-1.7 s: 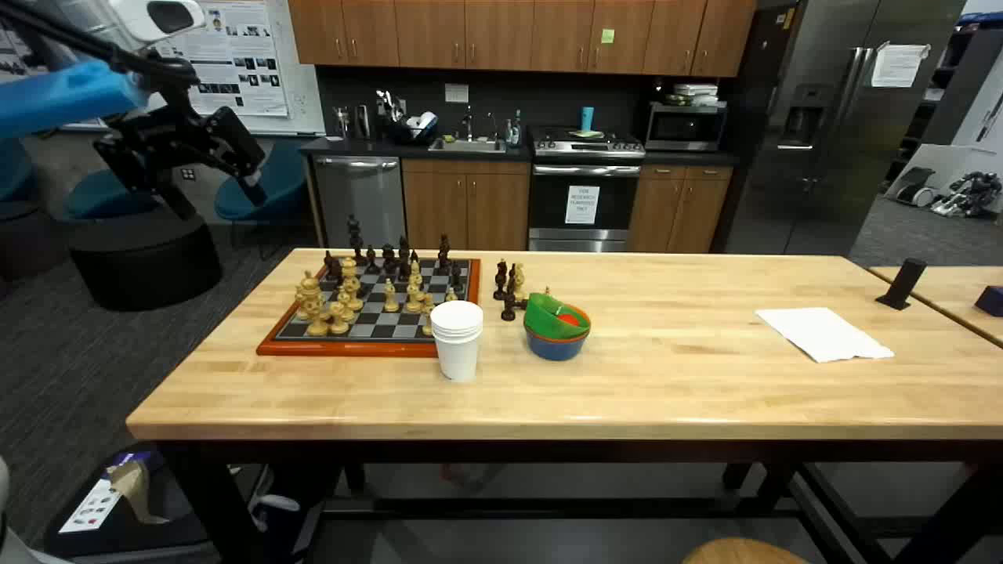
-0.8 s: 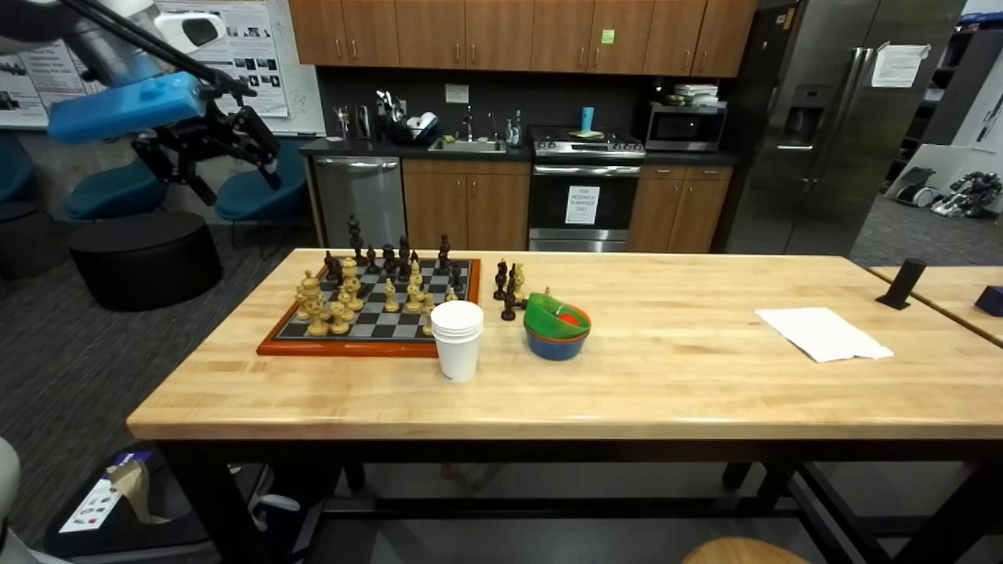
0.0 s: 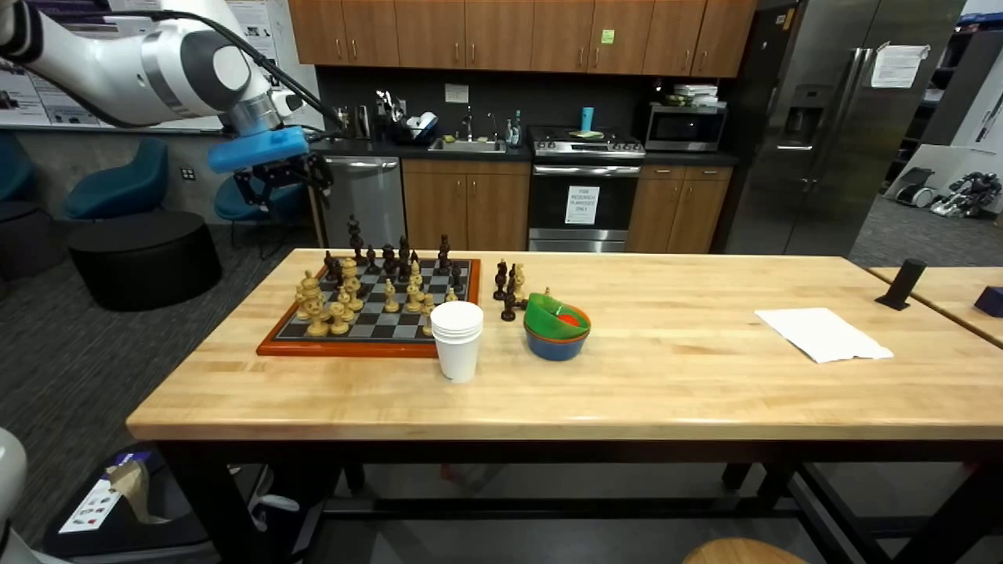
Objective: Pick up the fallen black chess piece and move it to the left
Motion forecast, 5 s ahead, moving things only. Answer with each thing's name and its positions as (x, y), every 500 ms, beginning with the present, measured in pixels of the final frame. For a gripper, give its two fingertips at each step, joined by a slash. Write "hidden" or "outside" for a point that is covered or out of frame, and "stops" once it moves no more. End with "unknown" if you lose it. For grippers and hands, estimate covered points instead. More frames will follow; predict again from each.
gripper: (328, 208)/(282, 219) (358, 226)/(315, 237) (370, 241)/(327, 252) (370, 259)/(327, 269) (371, 270)/(328, 277) (375, 278)/(333, 283) (372, 287)/(341, 291) (364, 291)/(351, 293) (365, 278)/(352, 279) (355, 244)/(342, 247) (310, 235)/(296, 238)

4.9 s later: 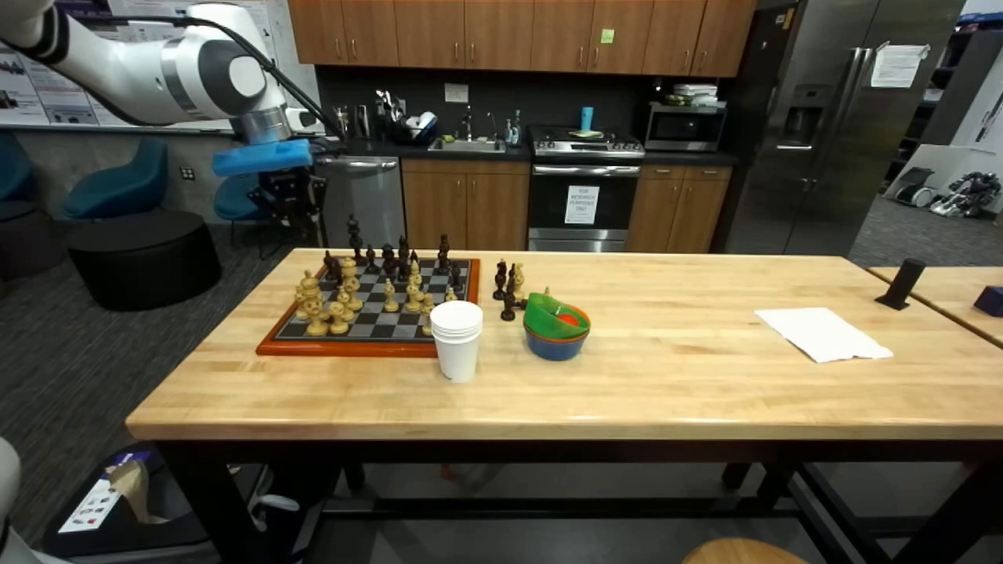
gripper: (317, 233)/(302, 236) (291, 249)/(275, 251) (297, 260)/(282, 262) (319, 272)/(304, 274) (333, 283)/(319, 285) (337, 290)/(323, 292) (338, 298)/(324, 300) (345, 299)/(324, 302) (342, 290)/(327, 292) (337, 270)/(324, 272) (286, 225)/(262, 230)

